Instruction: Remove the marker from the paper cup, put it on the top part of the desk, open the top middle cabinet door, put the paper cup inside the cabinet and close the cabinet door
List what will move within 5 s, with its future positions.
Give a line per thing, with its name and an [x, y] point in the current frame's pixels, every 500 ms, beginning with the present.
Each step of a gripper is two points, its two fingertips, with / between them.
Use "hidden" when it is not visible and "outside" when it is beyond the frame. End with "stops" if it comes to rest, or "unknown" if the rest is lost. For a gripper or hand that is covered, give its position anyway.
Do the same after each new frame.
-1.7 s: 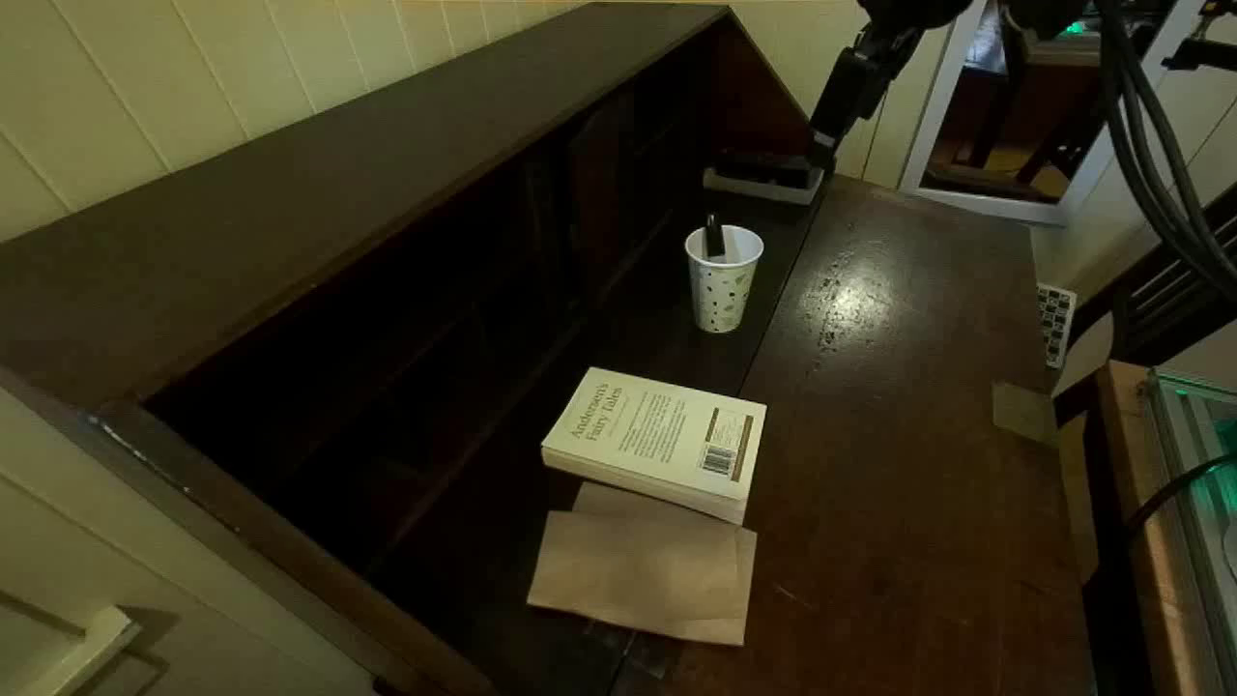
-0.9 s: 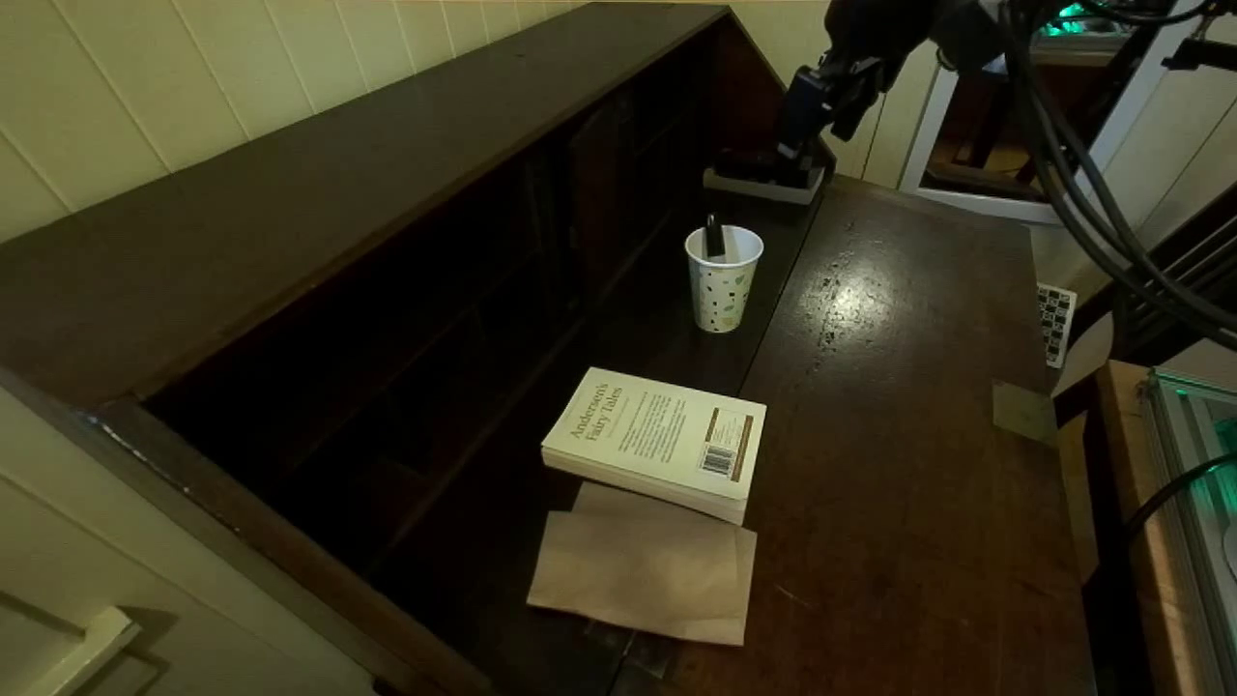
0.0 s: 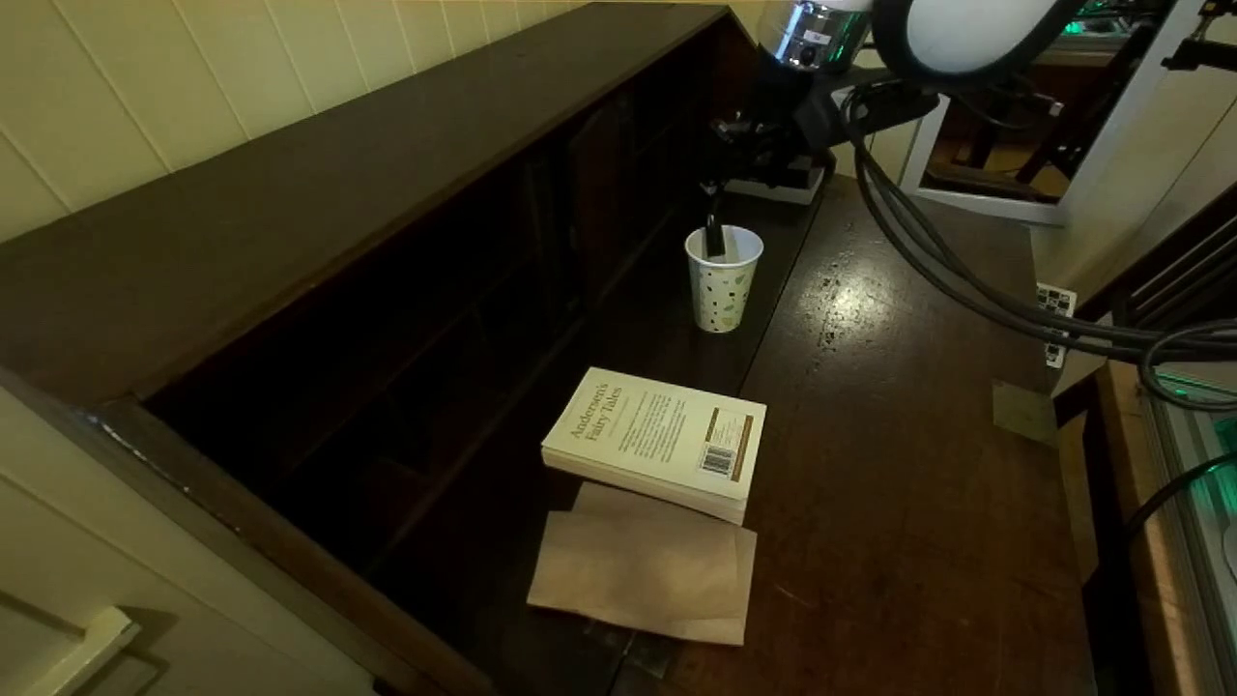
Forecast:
black and grey marker: [717, 267] [717, 267] [717, 267] [718, 267] [720, 266] [718, 261] [711, 240] [712, 195] [714, 138] [711, 69] [677, 14]
gripper: [764, 184]/[708, 204] [747, 192]/[690, 210] [733, 209]/[691, 222] [725, 215]/[698, 224] [719, 217]/[703, 222] [714, 217]/[701, 221] [707, 191]/[692, 194] [716, 142]/[701, 144] [718, 73]/[702, 73] outside outside

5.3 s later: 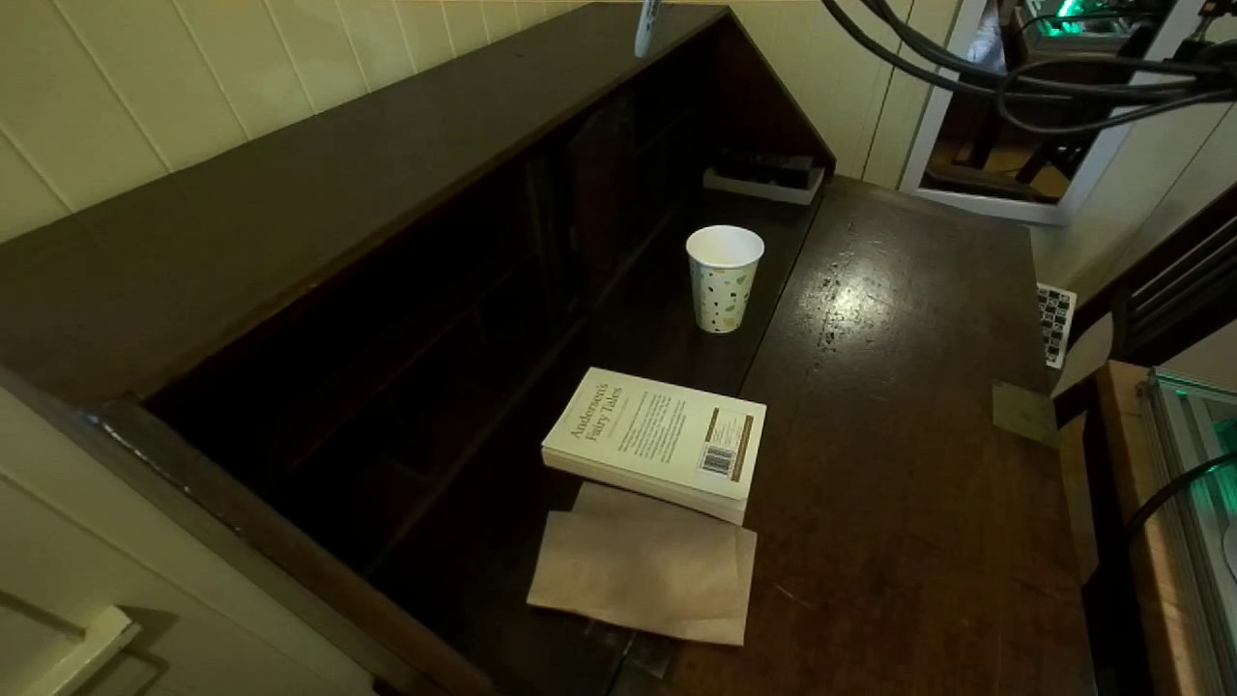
black and grey marker: [649, 2] hidden [630, 0] [627, 0] [619, 0] [593, 3] [573, 12] [608, 41] stops

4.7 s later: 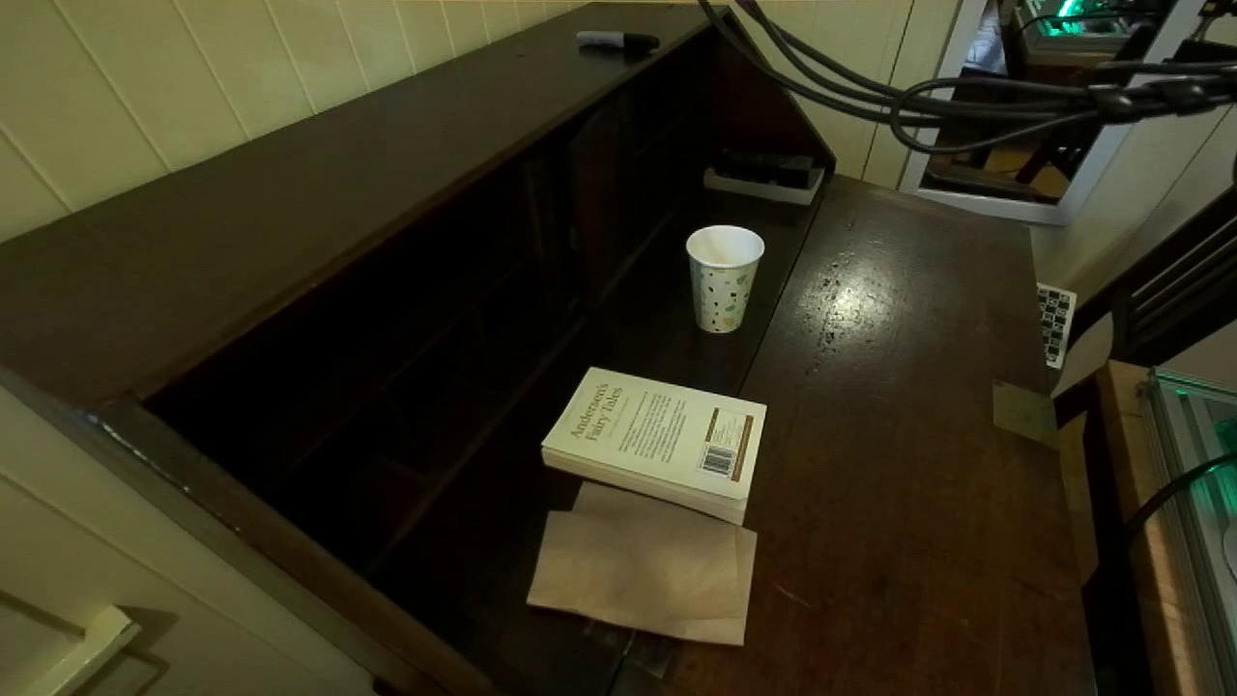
gripper: outside outside [683, 14]/[618, 36] [670, 66]/[607, 88] [654, 99]/[593, 123] [633, 112]/[573, 134] [626, 117]/[566, 139] [630, 116]/[571, 139] [629, 112]/[572, 141] [651, 121]/[599, 161] [656, 115]/[610, 164]

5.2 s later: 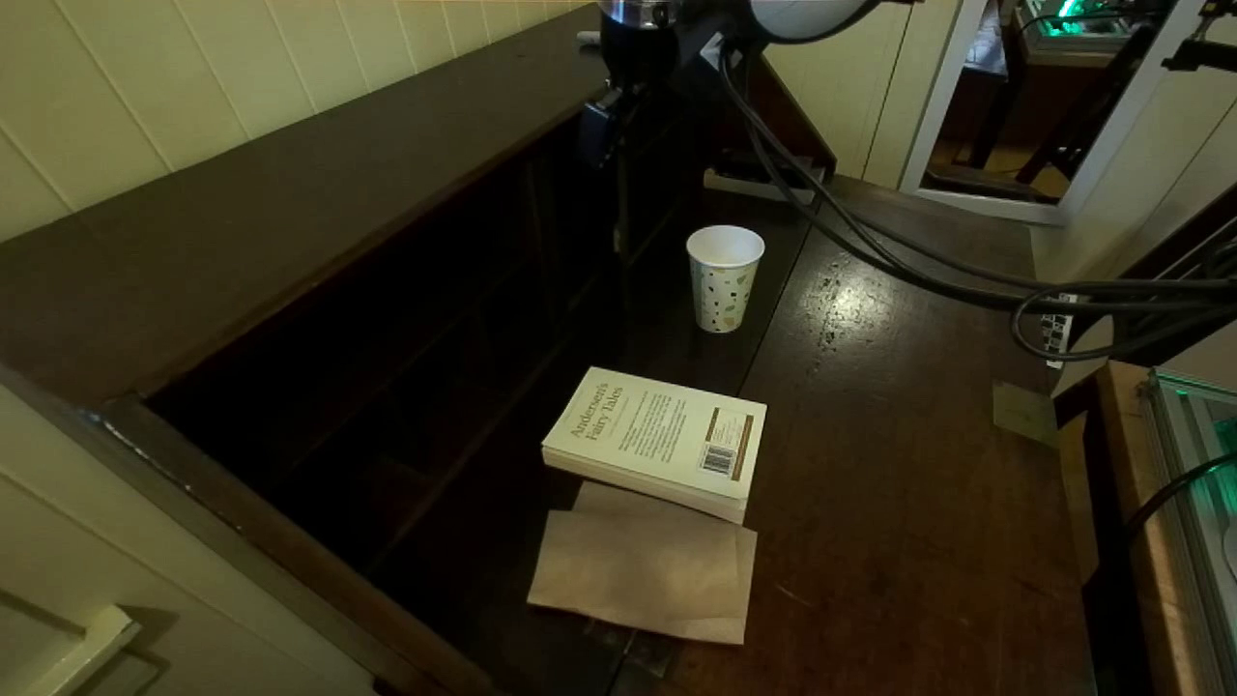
dark wooden cabinet door: [622, 197] [634, 196] [658, 190] [671, 181] stops
gripper: [657, 115]/[612, 165] [678, 110]/[636, 165] [723, 79]/[688, 142] [744, 58]/[710, 122] [752, 50]/[717, 114] [755, 48]/[708, 104] [775, 80]/[719, 127] [778, 90]/[722, 137] [780, 134]/[723, 175] [777, 171]/[724, 208] [772, 190]/[724, 226]

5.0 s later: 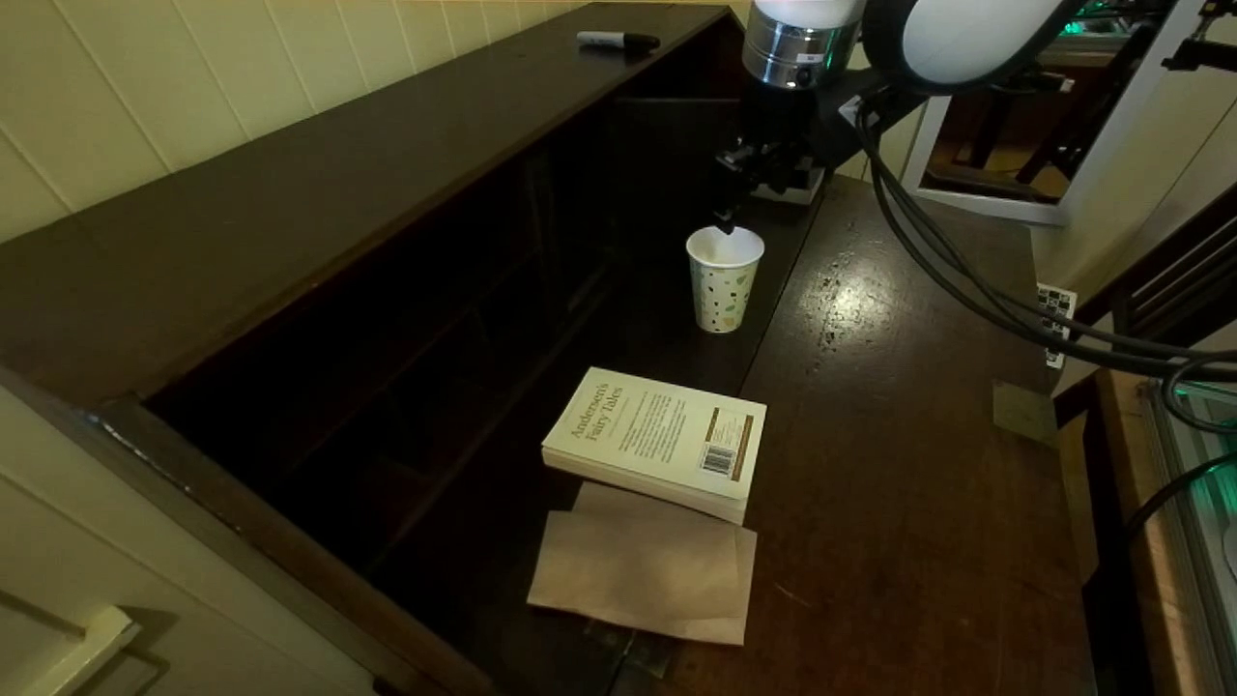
patterned paper cup: [723, 276] [723, 276] [708, 270] [681, 258] [657, 243] [627, 235] [606, 230] [590, 227] [576, 233] [568, 232] [564, 232]
gripper: [772, 190]/[724, 226] [759, 215]/[722, 248] [734, 244]/[720, 256] [697, 228]/[696, 229] [674, 214]/[671, 215] [647, 212]/[645, 213] [628, 207]/[627, 207] [613, 207]/[612, 207] [598, 214]/[596, 214] [589, 214]/[587, 214] [587, 213]/[583, 213]

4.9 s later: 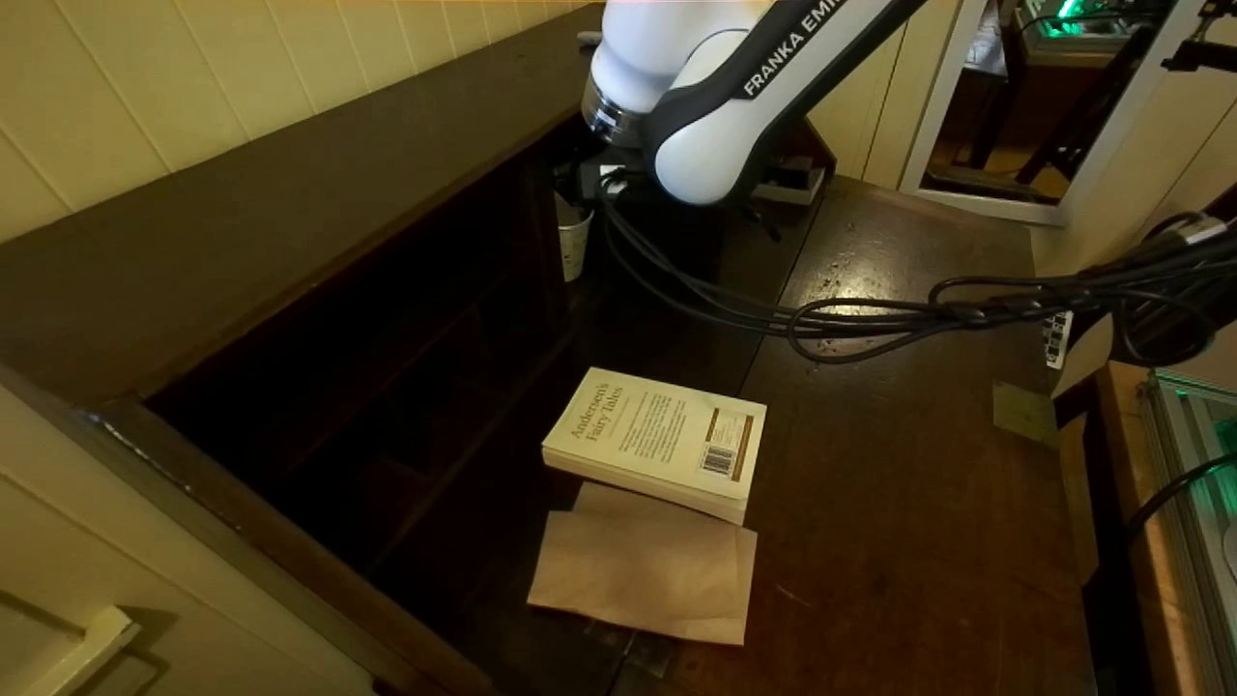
gripper: [586, 213]/[584, 213] [590, 213]/[577, 213] [604, 205]/[559, 205] [600, 201]/[559, 203] [597, 188]/[560, 193] [599, 186]/[567, 195] [601, 199]/[569, 211] [597, 195]/[566, 208] [623, 191]/[585, 210] [683, 158]/[622, 190] [727, 113]/[671, 152]

